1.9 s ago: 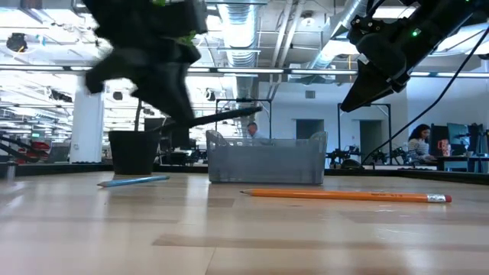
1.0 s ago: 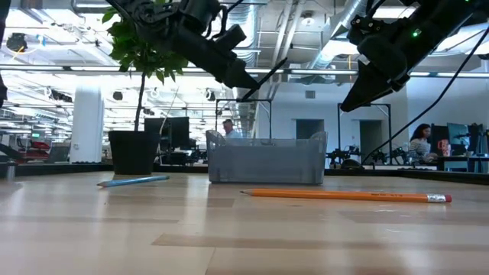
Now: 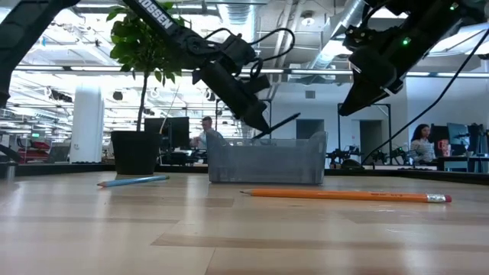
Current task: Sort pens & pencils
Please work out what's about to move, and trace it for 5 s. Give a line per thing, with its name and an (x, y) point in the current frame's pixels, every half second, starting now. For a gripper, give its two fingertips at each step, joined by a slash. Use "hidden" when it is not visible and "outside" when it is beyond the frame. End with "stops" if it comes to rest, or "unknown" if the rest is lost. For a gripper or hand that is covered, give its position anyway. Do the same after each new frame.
black pen: (276, 127) (272, 137) (269, 143) hidden hidden hidden hidden hidden hidden hidden hidden
robot's left gripper: (269, 131)/(269, 131) (257, 147)/(257, 147) (257, 147)/(258, 148) (266, 115)/(267, 116) (251, 52)/(249, 51) (233, 29)/(229, 25) (243, 87)/(239, 85) (238, 132)/(234, 132) stops
robot's right gripper: (340, 113)/(344, 113) (340, 114)/(344, 114) (340, 114)/(344, 114) (341, 115)/(344, 115) (354, 99)/(352, 105) (412, 26)/(399, 47) (442, 141)/(427, 147) (425, 188)/(414, 186) (419, 158)/(411, 161) (417, 164)/(414, 165) (431, 179)/(426, 179)

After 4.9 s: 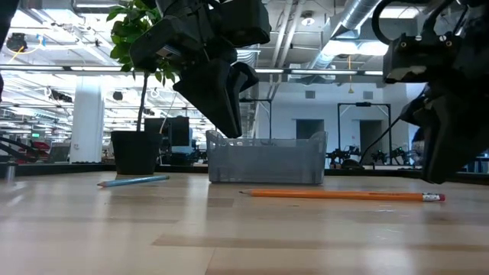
orange pencil: (343, 195) (343, 195) (345, 193) (346, 192) (346, 192) (346, 192) (345, 192) (345, 192) (343, 192) (342, 190) (340, 185)
robot's left gripper: (237, 134)/(233, 134) (237, 134)/(232, 134) (237, 134)/(232, 134) (237, 134)/(233, 134) (245, 151)/(242, 152) (248, 167)/(244, 168) (247, 167)/(241, 169) (253, 183)/(246, 185) (260, 194)/(257, 196) (261, 195)/(261, 195) (261, 192)/(261, 192)
robot's right gripper: (431, 179)/(426, 179) (426, 175)/(420, 175) (440, 214)/(433, 211) (438, 214)/(435, 213) (439, 215)/(435, 213) (439, 215)/(435, 213) (438, 215)/(434, 213) (435, 214)/(432, 212) (432, 213)/(428, 211) (426, 211)/(422, 209) (423, 189)/(417, 187)

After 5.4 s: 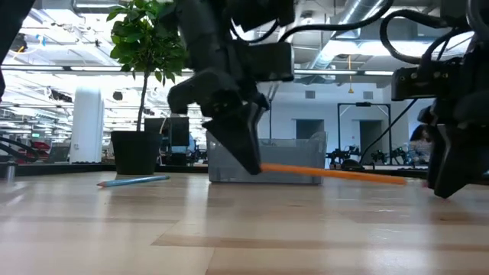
orange pencil: (335, 174) (303, 130) (274, 99) (270, 113) (267, 127) (264, 141) (259, 170) (258, 176) stops
robot's left gripper: (255, 170)/(255, 171) (239, 125)/(239, 125) (225, 97)/(224, 97) (227, 122)/(227, 122) (230, 123)/(230, 123) (227, 139)/(227, 139) (228, 144)/(231, 145) (183, 94)/(187, 95) (137, 125)/(143, 127) (138, 145)/(147, 146) (125, 166)/(134, 168)
robot's right gripper: (439, 195)/(431, 187) (439, 194)/(431, 186) (426, 192)/(422, 184) (424, 191)/(420, 182) (421, 190)/(418, 181) (421, 189)/(416, 180) (423, 190)/(417, 181) (424, 189)/(418, 181) (413, 188)/(409, 180) stops

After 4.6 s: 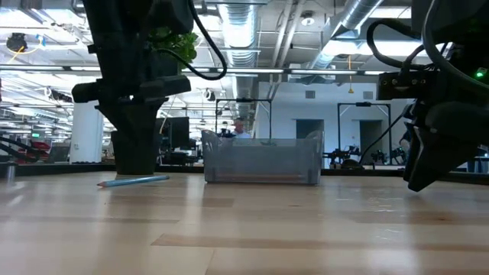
blue pencil: (134, 181) (132, 181) (131, 182) (138, 182) (83, 189) (94, 192) (180, 193) (260, 194) (262, 194) (271, 192) (286, 191)
robot's left gripper: (138, 146)/(146, 147) (119, 174)/(128, 177) (111, 192)/(114, 194) (105, 194)/(105, 194) (26, 202)/(26, 202) (71, 206)/(71, 206) (184, 208)/(184, 208) (202, 211)/(202, 211) (206, 210)/(206, 210) (208, 209)/(208, 209) (238, 197)/(238, 197)
robot's right gripper: (411, 188)/(407, 180) (409, 188)/(404, 180) (409, 188)/(403, 180) (409, 189)/(404, 181) (410, 190)/(405, 184) (368, 167)/(362, 168) (354, 159)/(350, 162) (356, 190)/(351, 188) (357, 200)/(352, 197) (370, 204)/(362, 200) (361, 200)/(355, 198)

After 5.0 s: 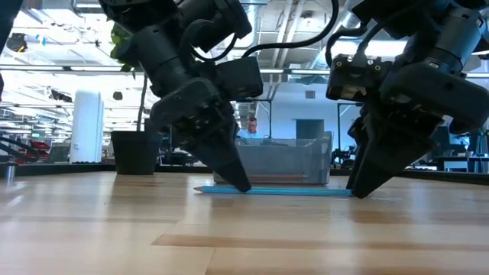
blue pencil: (286, 191) (290, 191) (295, 192) stops
robot's left gripper: (237, 197)/(237, 197) (239, 196)/(239, 196) (240, 189)/(239, 189) (241, 193)/(241, 194) (241, 193)/(241, 193) (242, 186)/(242, 186) (221, 188)/(221, 188) (210, 173)/(209, 173) (214, 166)/(209, 166) (218, 177)/(211, 178) (216, 201)/(211, 204)
robot's right gripper: (361, 200)/(355, 198) (363, 203)/(361, 202) (370, 205)/(370, 205) (383, 210)/(380, 210) (399, 215)/(392, 214) (396, 214)/(395, 214) (397, 219)/(395, 219) (394, 219)/(392, 219) (392, 218)/(390, 218) stops

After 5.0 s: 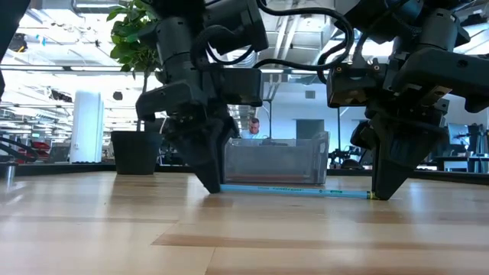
blue pencil: (297, 191) (294, 188) (292, 185) (289, 182) (289, 118) (278, 121) (271, 128) (270, 136) (267, 150) (265, 158) (265, 167)
robot's left gripper: (216, 201)/(211, 204) (212, 204)/(212, 204) (212, 204)/(212, 204) (217, 180)/(217, 180) (226, 126)/(226, 126) (229, 126)/(229, 126) (226, 134)/(227, 134) (226, 139)/(226, 139) stops
robot's right gripper: (390, 218)/(388, 217) (385, 216)/(382, 215) (385, 195)/(376, 193) (383, 147)/(381, 143) (385, 174)/(384, 166) (416, 155)/(416, 147) (415, 153)/(415, 146) (414, 153)/(414, 146) (412, 153)/(412, 146) stops

